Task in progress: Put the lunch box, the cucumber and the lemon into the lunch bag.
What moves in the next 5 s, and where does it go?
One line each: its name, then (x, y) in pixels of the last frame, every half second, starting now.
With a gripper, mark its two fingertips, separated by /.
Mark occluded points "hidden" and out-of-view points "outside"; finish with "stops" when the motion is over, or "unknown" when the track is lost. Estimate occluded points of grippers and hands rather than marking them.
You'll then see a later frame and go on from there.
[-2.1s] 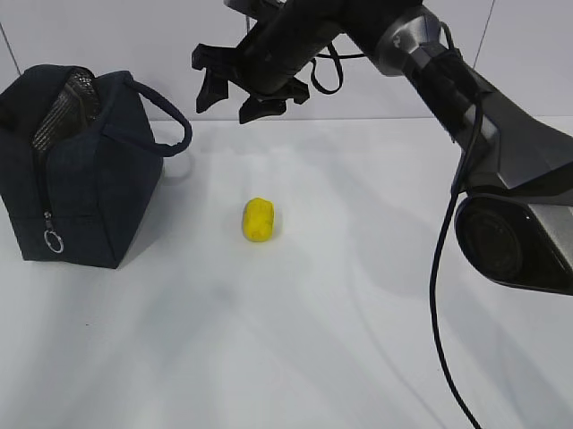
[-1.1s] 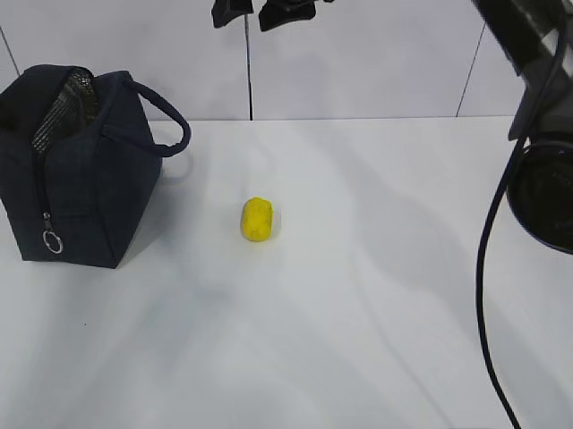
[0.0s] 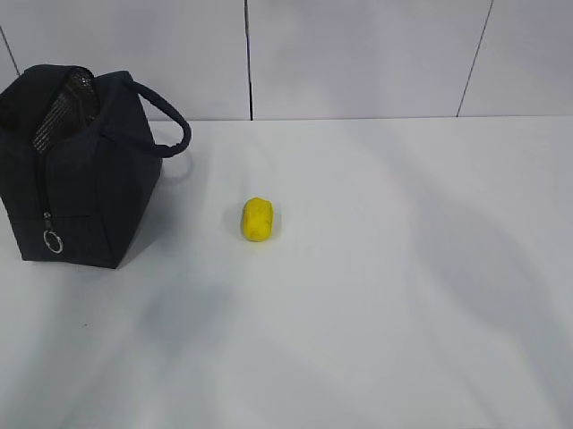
yellow lemon: (258, 220) (258, 220) (258, 220) (258, 220) (258, 220) (258, 220) (258, 220) (258, 220) (258, 220) (258, 220) (221, 172)
robot's right gripper: outside (365, 45)/(413, 27) (335, 122)/(381, 112) (286, 143)/(329, 142) (270, 160)/(310, 160) (256, 174)/(294, 175) (236, 179)/(272, 181) (234, 201)/(269, 202) (234, 202)/(269, 203) (235, 213)/(269, 214) (239, 221)/(265, 221)

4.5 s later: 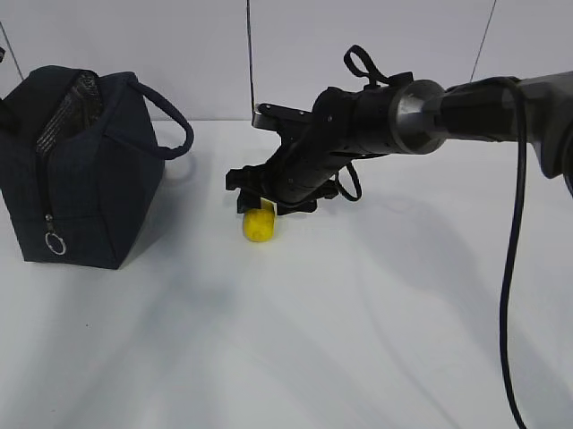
yellow lemon: (258, 220) (220, 170) (182, 121) (146, 80) (117, 71) (99, 69) (97, 74) (93, 98) (85, 155) hidden hidden
navy zippered lunch bag: (82, 167) (82, 167) (82, 167) (82, 167) (82, 167) (85, 166) (92, 163) stops
robot's left gripper: (17, 131)/(18, 130) (17, 131)/(18, 130) (17, 131)/(18, 130) (17, 130)/(18, 130) (19, 130)/(19, 129) (34, 115)/(35, 114) (52, 105)/(53, 104) (60, 104)/(61, 103) (59, 106)/(60, 105) (54, 111)/(55, 110) (54, 111)/(55, 110)
robot's right gripper: (235, 213)/(269, 214) (239, 220)/(264, 221) (218, 182)/(243, 181) (107, 55)/(135, 69) (84, 46)/(111, 59) (65, 62)/(93, 76) (73, 61)/(101, 76) (67, 63)/(102, 80) (66, 55)/(106, 78) (83, 99)/(110, 109) (131, 101)/(160, 104)

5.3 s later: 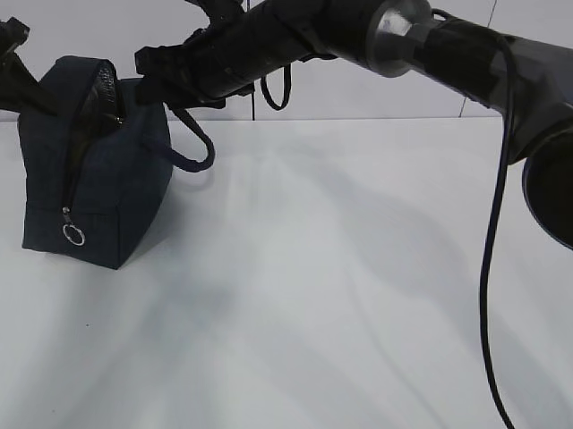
yellow lemon: hidden hidden hidden (102, 154) (146, 154) (196, 150) (228, 149) (265, 154) (288, 166) (290, 172) hidden
navy zippered lunch bag: (95, 162) (96, 162) (97, 162) (114, 161) (151, 158) (200, 153) (234, 150) (271, 158) (293, 172) (300, 180) (308, 186)
robot's left gripper: (57, 111)/(58, 111) (59, 111)/(59, 110) (59, 111)/(59, 110) (65, 111)/(66, 111) (109, 98)/(109, 98) (178, 99)/(179, 98) (198, 92)/(199, 92) (242, 99)/(242, 99) (254, 106)/(254, 106) (262, 135)/(263, 134) (254, 141)/(274, 122)
robot's right gripper: (130, 104)/(159, 107) (128, 114)/(156, 118) (128, 126)/(147, 130) (136, 129)/(137, 129) (186, 128)/(186, 128) (235, 99)/(236, 99) (265, 82)/(265, 82) (312, 89)/(313, 89) (340, 108)/(340, 107) (334, 112)/(335, 112) (324, 118)/(342, 109)

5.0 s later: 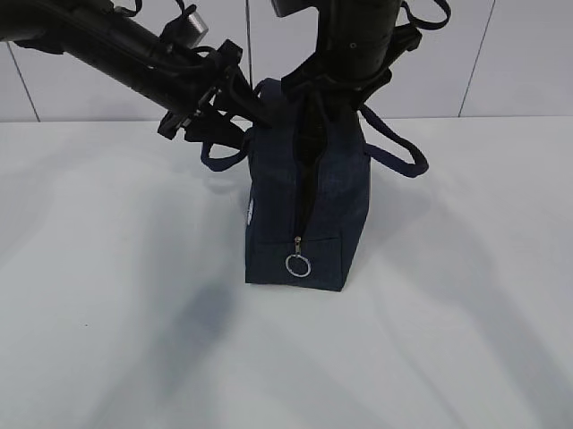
robot's left gripper: (254, 141)/(273, 124) (236, 120)/(253, 96) (174, 92)/(192, 82) (114, 20)/(134, 13) outside outside outside outside stops
robot's right gripper: (324, 118)/(342, 109) (314, 83)/(343, 70) outside outside outside (519, 51)/(561, 38) (467, 174)/(505, 156) (399, 177)/(433, 160) (366, 233)/(397, 219) (318, 264)/(344, 248) (313, 292)/(337, 276)

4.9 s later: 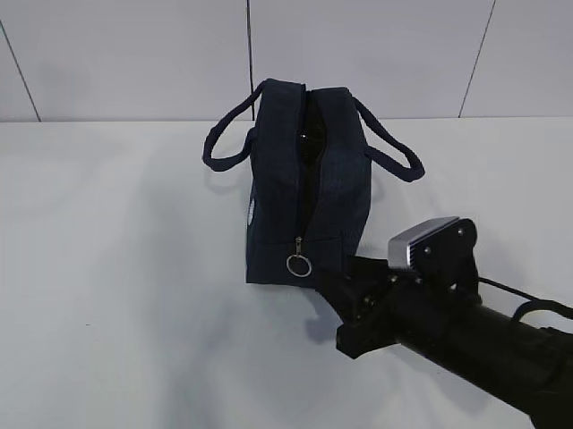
robot's left gripper: outside outside outside outside outside outside (30, 14)/(51, 6) (76, 209)/(95, 211) (134, 229)/(155, 238) (193, 265)/(212, 279) (233, 260)/(253, 279)
robot's right gripper: (318, 286)/(343, 272) (296, 288)/(320, 273) (282, 283)/(305, 268) (268, 288)/(291, 271) (265, 283)/(287, 266) (276, 273)/(287, 265) (283, 274)/(283, 274) (287, 275)/(288, 275) (289, 262)/(289, 261) (303, 261)/(304, 260) (306, 255)/(307, 255)

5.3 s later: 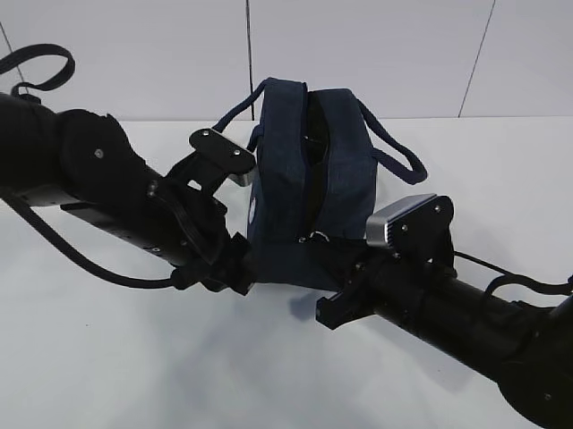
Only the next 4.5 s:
robot's left gripper: (239, 253)/(260, 271) (259, 248)/(280, 265) (280, 249)/(281, 250) (280, 249)/(280, 250) (280, 249)/(280, 250) (280, 249)/(281, 250) (281, 249)/(281, 250) (275, 256)/(275, 256) stops
robot's right gripper: (307, 255)/(308, 254) (311, 252)/(311, 252) (311, 252)/(311, 252) (315, 223)/(315, 223) (315, 184)/(316, 184) (316, 131)/(317, 131) (325, 92)/(326, 92) (317, 71)/(317, 71) (315, 57)/(315, 57) (320, 74)/(320, 74)

